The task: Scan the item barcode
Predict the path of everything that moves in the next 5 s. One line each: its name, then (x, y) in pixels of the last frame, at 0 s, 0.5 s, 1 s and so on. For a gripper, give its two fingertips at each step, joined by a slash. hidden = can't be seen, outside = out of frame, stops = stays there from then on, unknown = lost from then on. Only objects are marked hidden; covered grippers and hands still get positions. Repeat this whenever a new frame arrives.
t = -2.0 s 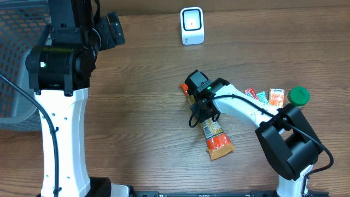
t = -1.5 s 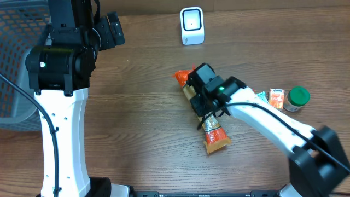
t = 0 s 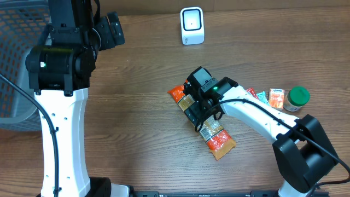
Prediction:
orange spaghetti packet: (201, 119) (201, 119) (201, 119) (201, 119) (201, 119) (201, 119) (201, 119) (201, 119) (200, 111) (200, 89) (202, 62)
robot's right gripper: (191, 120)/(208, 106) (190, 125)/(208, 108) (190, 130)/(205, 111) (190, 124)/(207, 106) (191, 123)/(207, 108) (192, 121)/(204, 110) (191, 121)/(203, 110) (194, 117)/(199, 112) (192, 111)/(197, 106) (205, 95)/(210, 92) (223, 51)/(229, 47)

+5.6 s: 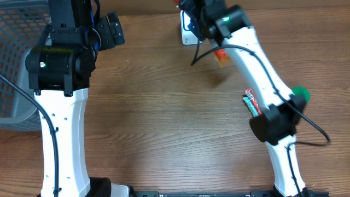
orange spaghetti packet: (203, 28) (191, 21) (179, 14) (188, 16) (208, 22) (225, 44) (242, 70) (259, 96) stops
robot's right gripper: (199, 21)/(203, 17) outside (172, 9)/(174, 5) (175, 14)/(176, 10) (196, 19)/(198, 14) (254, 45)/(259, 43) (255, 81)/(259, 80) (251, 87)/(270, 85) (254, 70)/(283, 68) (257, 66)/(288, 64) (257, 66)/(288, 64)

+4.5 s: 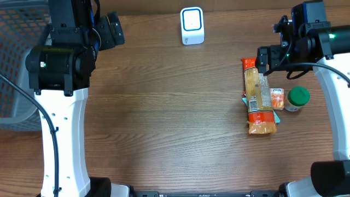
robot's right gripper: (257, 66)/(288, 64) (257, 66)/(288, 64) (257, 66)/(288, 64) (257, 66)/(288, 64) (257, 66)/(288, 64) (265, 53)/(298, 50) (319, 82)/outside (295, 111)/(339, 99) (272, 110)/(308, 100) (260, 114)/(290, 108) (262, 113)/(292, 109)

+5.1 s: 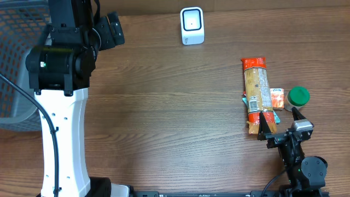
robot's left gripper: (76, 31)/(113, 23) (76, 31)/(113, 23) (76, 31)/(113, 23) (14, 105)/(66, 91) (14, 167)/(64, 151) (11, 153)/(61, 142) (32, 139)/(79, 135) (67, 113)/(102, 109) (88, 112)/(117, 106) (100, 118)/(128, 114) (102, 117)/(131, 115)

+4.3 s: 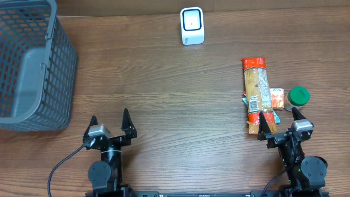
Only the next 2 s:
robot's left gripper: (97, 116)/(125, 111) (102, 117)/(131, 114) stops

